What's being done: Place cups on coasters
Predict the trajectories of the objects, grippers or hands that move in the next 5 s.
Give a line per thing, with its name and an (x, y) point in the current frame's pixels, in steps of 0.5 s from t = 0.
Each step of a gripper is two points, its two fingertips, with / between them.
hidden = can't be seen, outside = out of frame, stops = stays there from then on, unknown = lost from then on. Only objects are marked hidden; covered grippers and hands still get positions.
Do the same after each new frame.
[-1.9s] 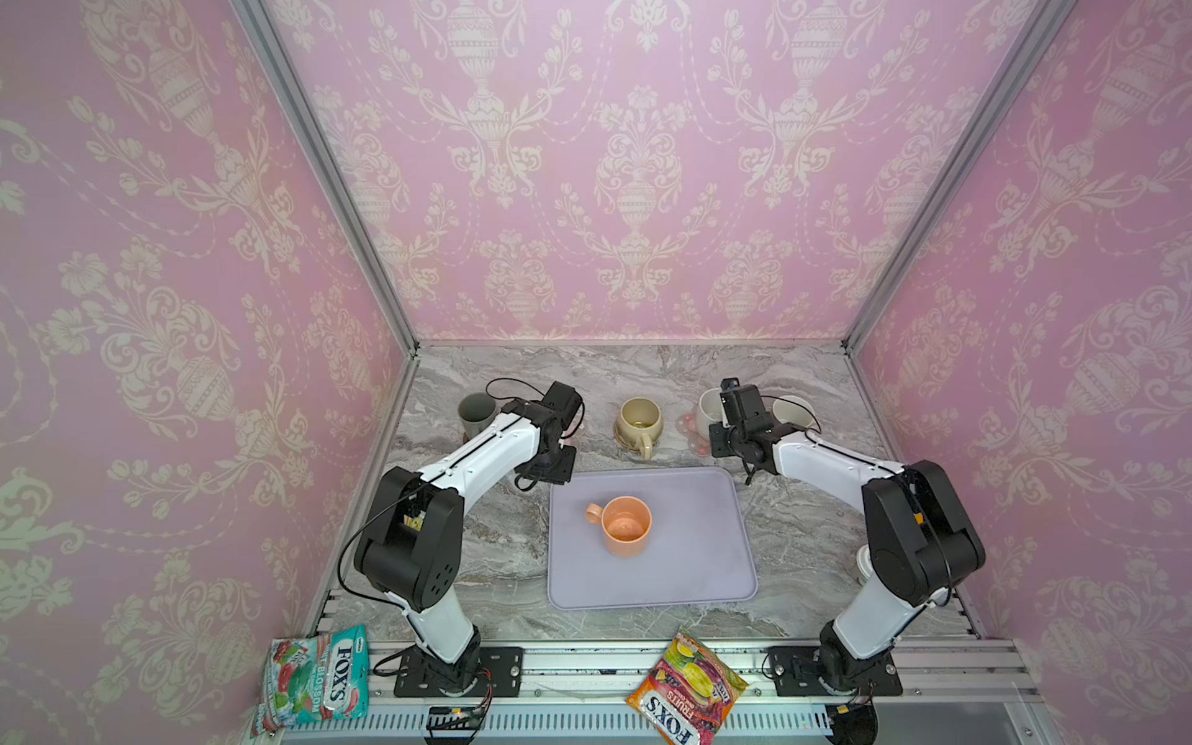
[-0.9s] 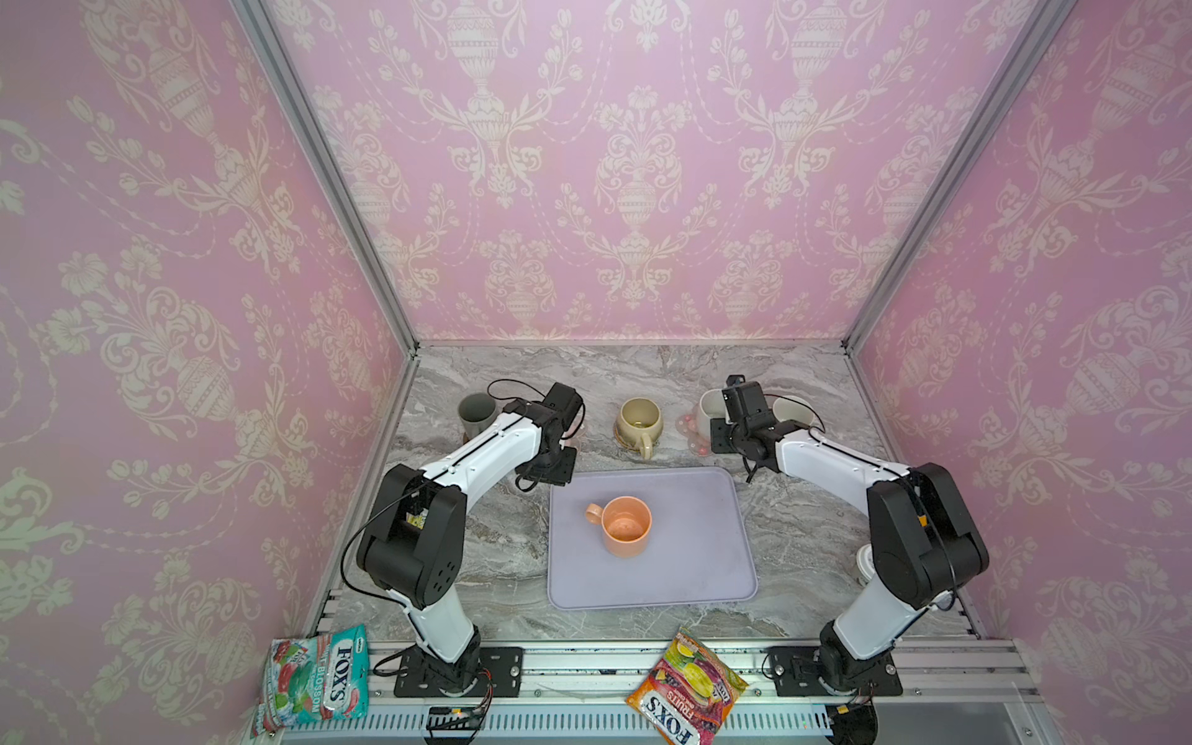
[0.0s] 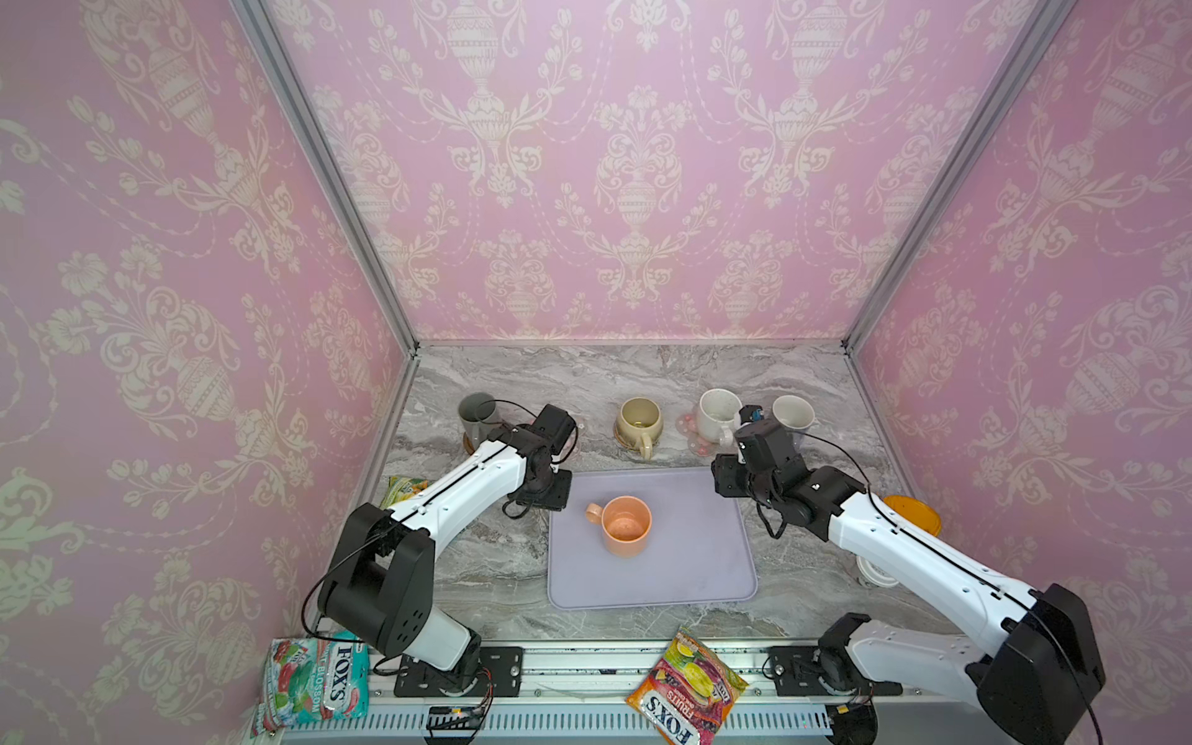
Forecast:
robot's left gripper: (540, 500)/(558, 503) (536, 511)/(555, 514) (542, 516)/(562, 518) (559, 502)/(578, 502) (571, 498)/(590, 497) (558, 510)/(578, 509) (549, 525)/(569, 525) (555, 534)/(579, 538) (556, 519)/(579, 529) (572, 527)/(594, 539) (593, 539)/(614, 553)
robot's right gripper: (713, 465)/(740, 465) (689, 512)/(715, 511) (663, 541)/(689, 537) (648, 544)/(673, 538) (640, 542)/(665, 537) (633, 535)/(657, 528) (638, 517)/(663, 511) (652, 514)/(678, 508) (677, 511)/(704, 508) (684, 514)/(711, 511) (689, 517)/(716, 515)

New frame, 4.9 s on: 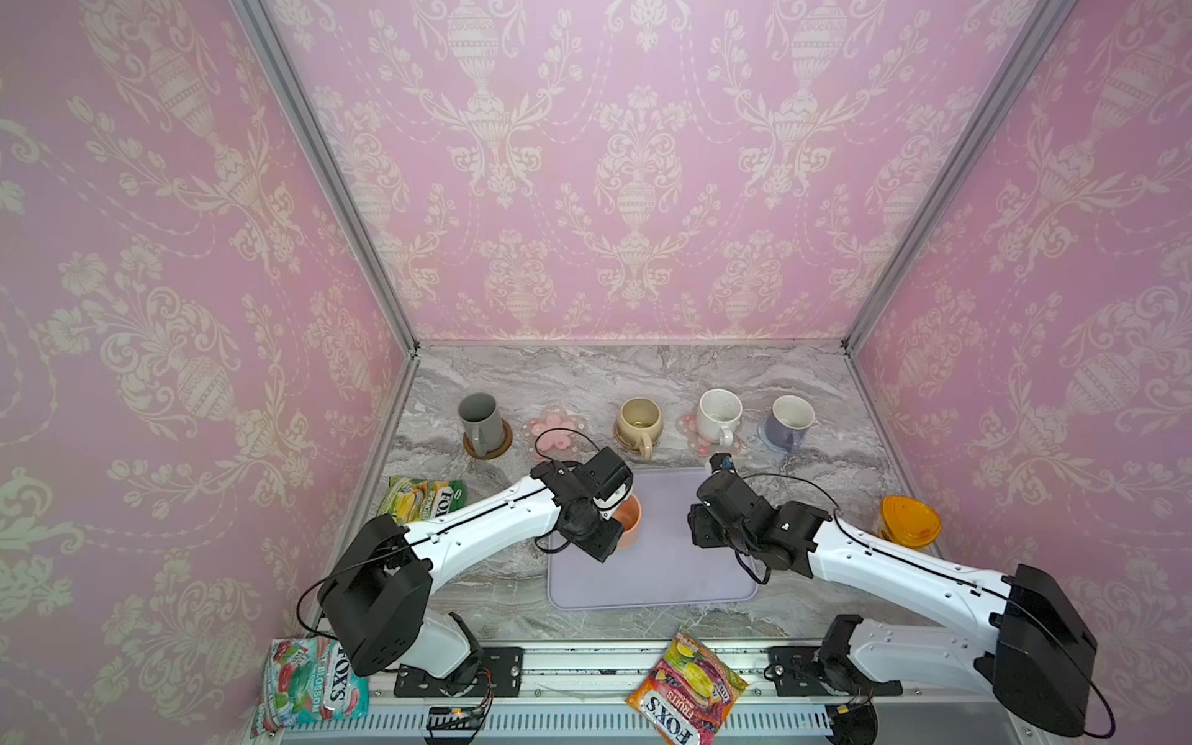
orange mug: (617, 518) (617, 518) (617, 518) (609, 510) (607, 508) (606, 504) hidden (613, 481) (603, 445) hidden (568, 404)
robot's left gripper: (592, 537)/(613, 551) (589, 541)/(609, 553) (586, 540)/(604, 549) (591, 540)/(598, 543) (584, 541)/(592, 545) (586, 540)/(595, 543) (586, 536)/(594, 539) (589, 514)/(598, 516) (578, 481)/(587, 482) (555, 458)/(564, 458) (566, 448)/(574, 448)
robot's right gripper: (689, 518)/(716, 516) (689, 517)/(716, 516) (687, 519)/(715, 518) (681, 529)/(708, 527) (661, 545)/(688, 540) (663, 564)/(690, 556) (689, 564)/(719, 552) (707, 567)/(738, 555) (684, 545)/(714, 535) (679, 511)/(710, 504) (693, 489)/(725, 483)

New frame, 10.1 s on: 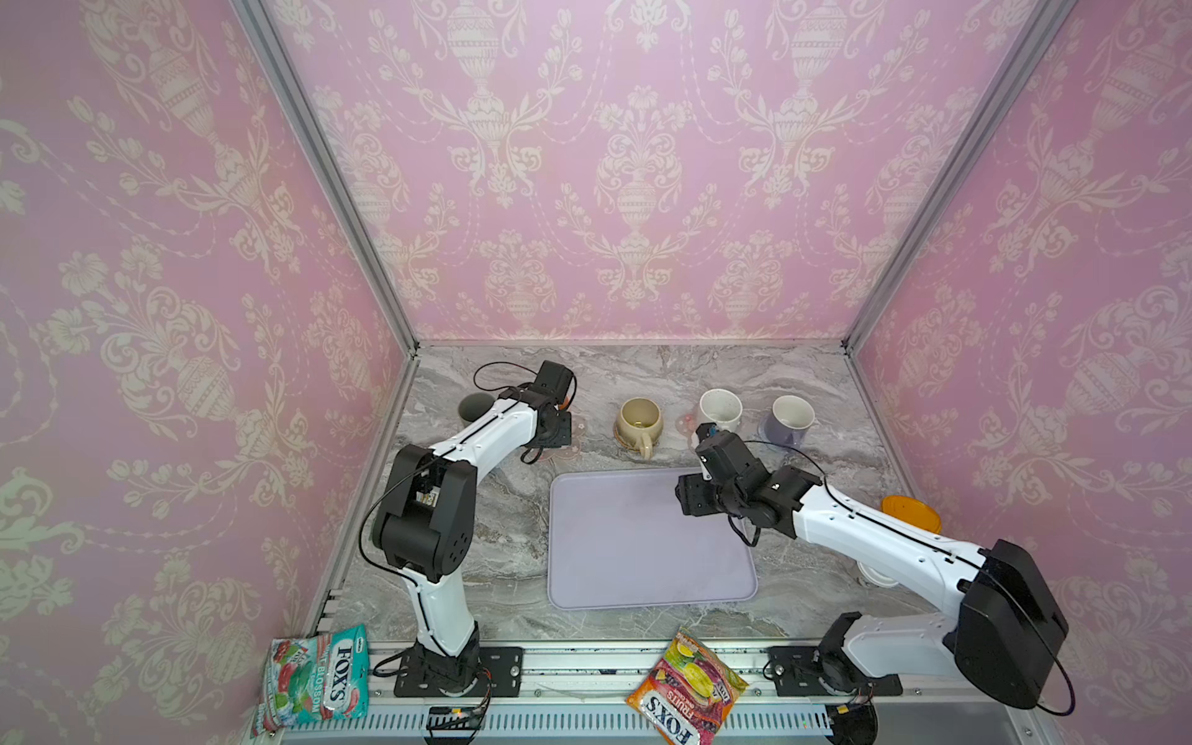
robot's left gripper: (545, 436)/(553, 436) (545, 439)/(554, 439) (534, 448)/(558, 446) (520, 455)/(548, 453) (487, 458)/(524, 454) (452, 459)/(501, 453) (430, 466)/(478, 455) (441, 459)/(488, 451) (447, 446)/(493, 439) stops
robot's right gripper: (676, 491)/(707, 486) (676, 492)/(706, 487) (678, 491)/(709, 486) (694, 482)/(726, 477) (733, 469)/(768, 466) (756, 465)/(792, 464) (775, 450)/(812, 454) (777, 444)/(813, 448) (772, 437)/(807, 439) (760, 450)/(796, 449) (755, 437)/(799, 436)

